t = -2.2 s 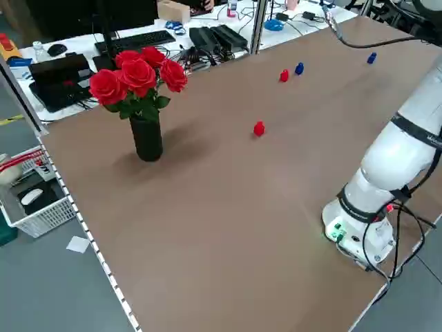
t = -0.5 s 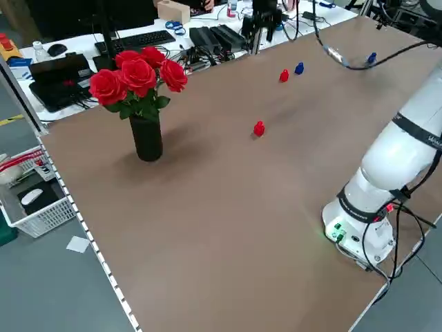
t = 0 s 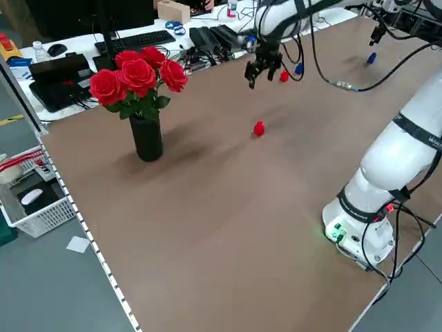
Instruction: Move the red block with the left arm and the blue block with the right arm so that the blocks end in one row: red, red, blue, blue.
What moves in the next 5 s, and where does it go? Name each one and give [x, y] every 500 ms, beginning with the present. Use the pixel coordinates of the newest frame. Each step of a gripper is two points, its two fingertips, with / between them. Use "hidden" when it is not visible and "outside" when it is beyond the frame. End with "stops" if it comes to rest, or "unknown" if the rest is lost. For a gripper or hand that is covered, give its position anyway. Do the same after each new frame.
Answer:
red block: [259, 129] [259, 129] [259, 129] [259, 129] [259, 129] [259, 129] [258, 129] [257, 126] [256, 122] [256, 114] [257, 105]
blue block: [372, 58] [372, 58] [372, 58] [372, 58] [372, 58] [372, 58] [372, 58] [366, 58] [360, 59] [353, 59] [345, 60]
left gripper: [252, 88]/[270, 80] [253, 104]/[269, 96] [253, 119]/[269, 112] [255, 126]/[267, 120] [256, 127]/[266, 124] [256, 126]/[264, 123] [256, 126]/[263, 123] [255, 122]/[262, 120] [253, 119]/[261, 116] [253, 111]/[261, 108] [254, 102]/[261, 99]
right gripper: [371, 45]/[384, 41] [370, 50]/[382, 46] [368, 54]/[380, 50] [368, 56]/[378, 53] [369, 56]/[377, 54] [369, 56]/[376, 53] [369, 56]/[376, 53] [364, 56]/[370, 53] [358, 56]/[364, 53] [351, 57]/[357, 54] [344, 58]/[350, 55]

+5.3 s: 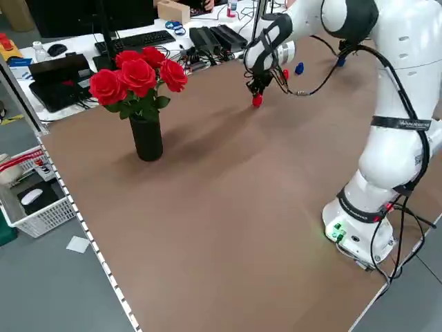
red block: [257, 100] [259, 94] [262, 91] [265, 87] [268, 84] stops
blue block: [341, 61] [337, 61] [332, 62] [326, 63] [320, 63] [316, 64] stops
left gripper: [254, 97]/[261, 94] [257, 92]/[263, 89] [260, 88]/[266, 85] [263, 85]/[269, 82] [265, 82]/[271, 79] [265, 79]/[270, 77] stops
right gripper: [340, 58]/[345, 55] [336, 59]/[341, 56] [330, 59]/[336, 56] [324, 60]/[330, 57] [319, 60]/[324, 58] [315, 61]/[321, 58] [313, 61]/[319, 58] [312, 60]/[318, 57] [312, 60]/[318, 57] [312, 60]/[318, 57] [312, 59]/[320, 55]

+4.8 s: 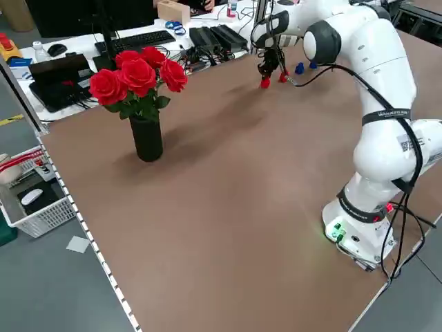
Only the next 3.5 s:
left gripper: [263, 80]/[269, 77] [260, 76]/[273, 70] [253, 59]/[269, 53] [244, 38]/[263, 32] [239, 23]/[260, 17] [242, 17]/[263, 12] [245, 12]/[265, 6] [247, 8]/[267, 3]
right gripper: [312, 60]/[318, 57] [312, 56]/[325, 52] [328, 42]/[342, 38] [348, 26]/[362, 22] [360, 16]/[374, 12] outside outside outside

